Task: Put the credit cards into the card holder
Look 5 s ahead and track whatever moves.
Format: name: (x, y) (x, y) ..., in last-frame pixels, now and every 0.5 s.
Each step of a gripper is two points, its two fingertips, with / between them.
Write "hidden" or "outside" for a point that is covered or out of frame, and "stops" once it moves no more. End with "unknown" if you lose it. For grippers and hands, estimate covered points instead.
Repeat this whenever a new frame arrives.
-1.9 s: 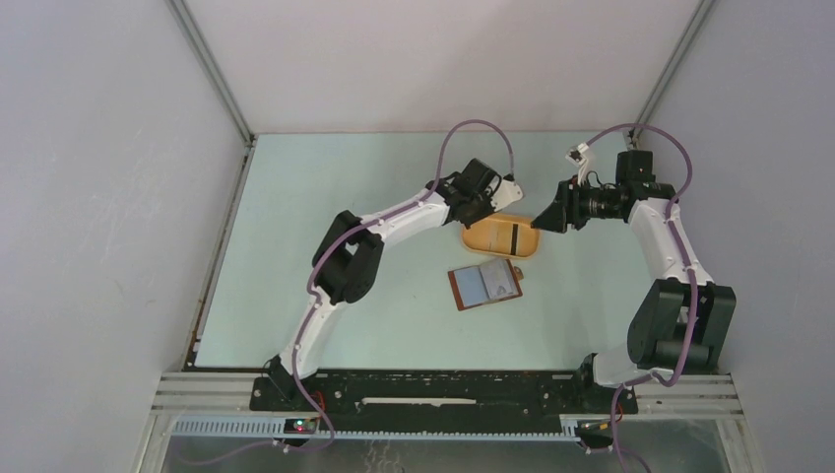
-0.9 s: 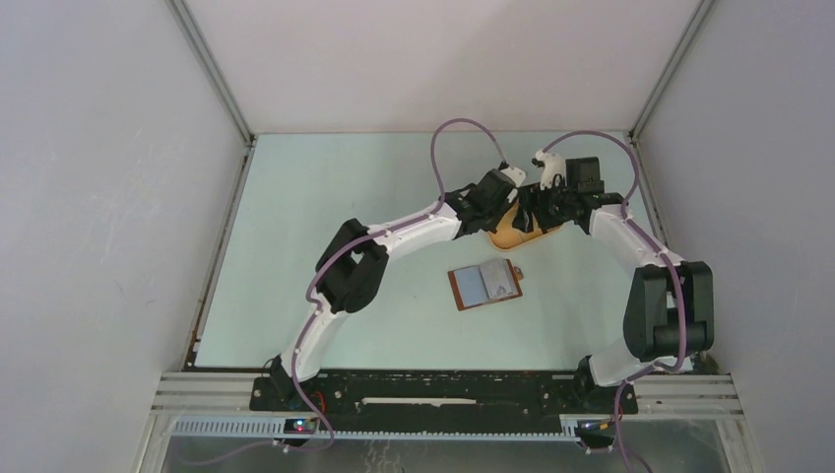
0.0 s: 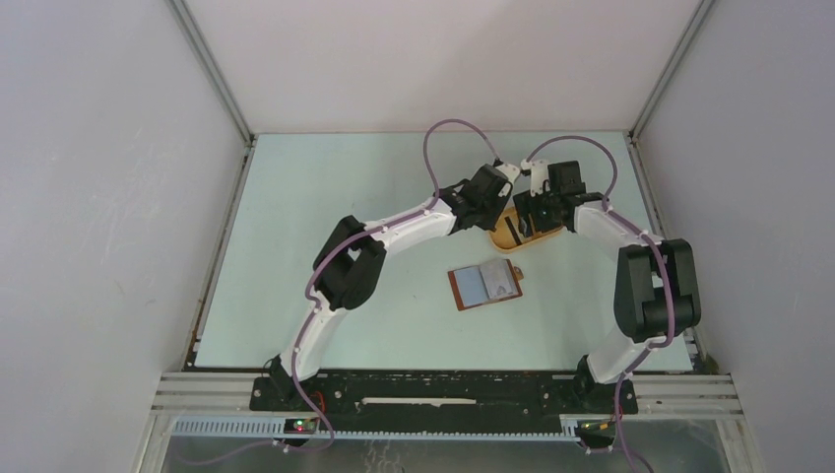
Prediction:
robot's right gripper: (521, 230)/(542, 221) (516, 229)/(533, 228) (509, 232)/(523, 235) (510, 229)/(523, 232) (510, 227)/(522, 230) (502, 230)/(512, 236) (504, 226)/(514, 232) (513, 220)/(526, 223) (513, 223)/(527, 225) (508, 227)/(520, 231) (505, 227)/(515, 232)

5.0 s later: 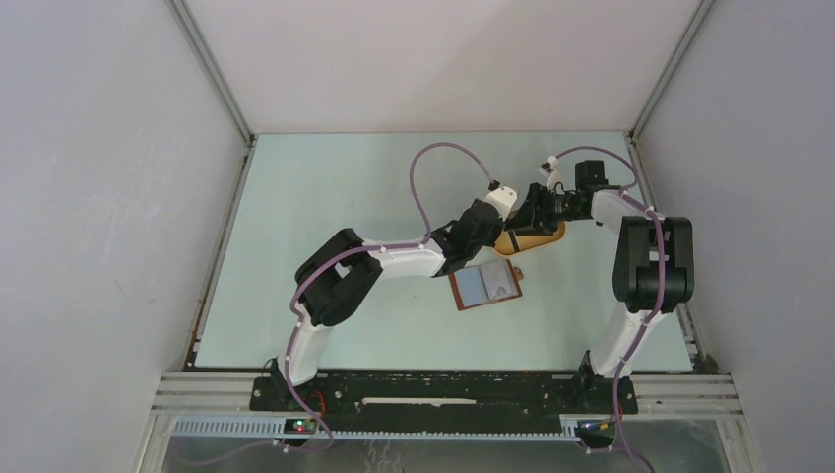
orange oval tray: (530, 231) (536, 230) (542, 229) (540, 233) (537, 237) (536, 242) (536, 248) (534, 244) (527, 241) (524, 233) (523, 229)
robot's left gripper: (495, 219)/(495, 219) (500, 213)/(500, 213) (507, 214)/(507, 214) (499, 224)/(506, 227) (481, 225)/(503, 234) (493, 236)/(507, 239) (501, 234)/(501, 234) (497, 228)/(497, 228) (488, 226)/(488, 226) (483, 217)/(483, 217) (487, 215)/(487, 215)
robot's right gripper: (505, 228)/(515, 232) (514, 223)/(527, 223) (522, 226)/(536, 227) (521, 230)/(535, 232) (520, 230)/(534, 232) (517, 231)/(532, 233) (516, 233)/(530, 236) (516, 232)/(531, 235) (516, 227)/(531, 232) (505, 226)/(519, 231) (500, 220)/(512, 224)

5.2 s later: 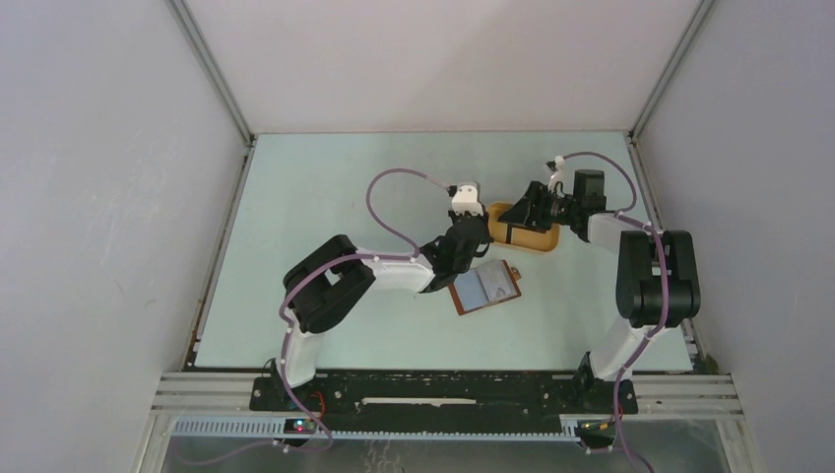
orange oval tray: (522, 227) (521, 225) (516, 227) (510, 232) stops
orange credit card with black stripe: (514, 229) (513, 227) (510, 228) (505, 233) (502, 238) stops
robot's left gripper: (486, 213)/(486, 213) (483, 213)/(483, 213) (482, 212)/(482, 212) (481, 211)/(481, 211) (487, 207)/(487, 207) (444, 197)/(456, 198) (416, 180)/(451, 189) (439, 204)/(464, 213) (456, 225)/(476, 227) (463, 231)/(474, 231) (466, 232)/(466, 232)
robot's right gripper: (499, 218)/(509, 223) (505, 214)/(517, 219) (503, 225)/(513, 231) (495, 224)/(504, 231) (492, 229)/(501, 236) (499, 215)/(509, 219) (508, 202)/(520, 197) (506, 215)/(520, 202) (499, 230)/(512, 227) stops

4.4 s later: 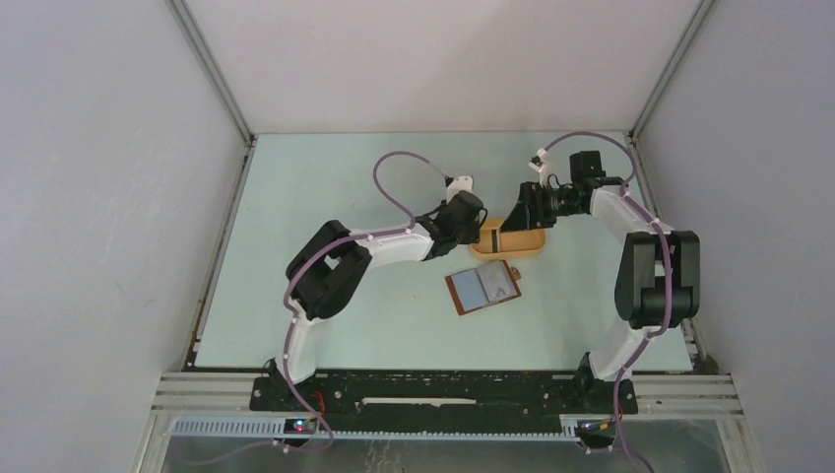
orange oval tray: (508, 238) (508, 236) (507, 234) (500, 229) (497, 225) stops
orange credit card with black stripe: (501, 240) (500, 240) (497, 238) (490, 230) (485, 226) stops
robot's left gripper: (462, 230)/(475, 230) (466, 233)/(466, 233) (465, 228)/(465, 228) (456, 225)/(456, 225) stops
robot's right gripper: (502, 229)/(515, 227) (500, 232)/(512, 233) (491, 235)/(504, 234) (485, 231)/(500, 228) (478, 231)/(491, 230) (473, 233)/(486, 234) (469, 230)/(480, 232) (474, 225)/(488, 226) (464, 236)/(479, 239) (466, 233)/(477, 237) (470, 231)/(478, 234)

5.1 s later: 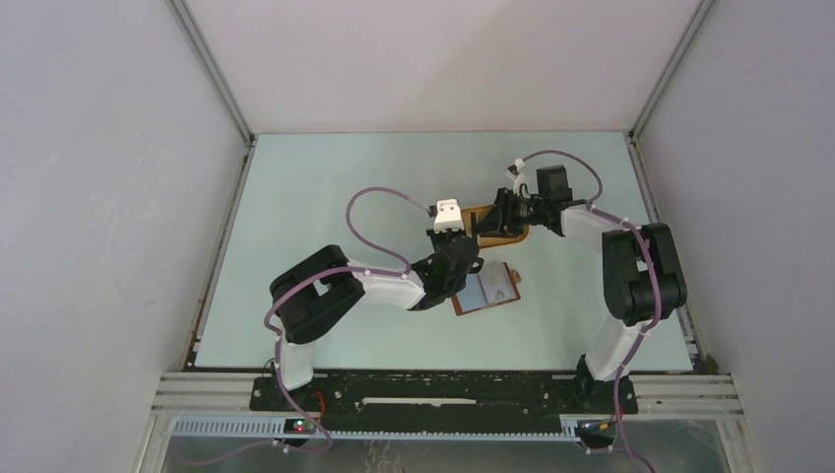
robot's left gripper: (453, 221)/(453, 221) (451, 220)/(451, 220) (455, 223)/(455, 223) (453, 224)/(453, 224) (453, 219)/(453, 219) (452, 217)/(452, 217) (436, 215)/(448, 213) (441, 206)/(458, 203) (470, 211)/(477, 209) (479, 205)/(479, 205) (481, 204)/(481, 204)
robot's right gripper: (472, 231)/(478, 234) (477, 232)/(478, 232) (473, 236)/(474, 236) (483, 234)/(483, 234) (488, 227)/(488, 227) (490, 223)/(490, 223) (490, 221)/(490, 221) (487, 217)/(487, 217) stops

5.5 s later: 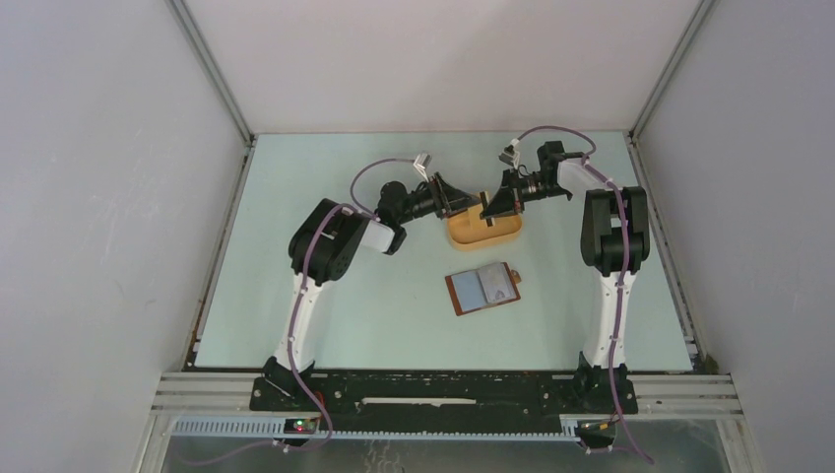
orange credit card with black stripe: (480, 209) (479, 210) (479, 210) (481, 208) (481, 212) (479, 216) (475, 221) (470, 226) stops
robot's left gripper: (478, 203)/(480, 200) (478, 203)/(478, 202) (478, 202)/(478, 202) (480, 198)/(480, 198) (459, 201)/(463, 198) (435, 207)/(443, 206) (439, 224)/(449, 223) (444, 230)/(455, 230) stops
robot's right gripper: (482, 216)/(482, 216) (480, 217)/(480, 217) (482, 216)/(482, 217) (480, 216)/(480, 216) (482, 219)/(482, 219) (479, 221)/(479, 221) (476, 229)/(476, 229) (473, 233)/(473, 233) (469, 232)/(471, 232) (471, 227)/(473, 228) (476, 223)/(477, 224)

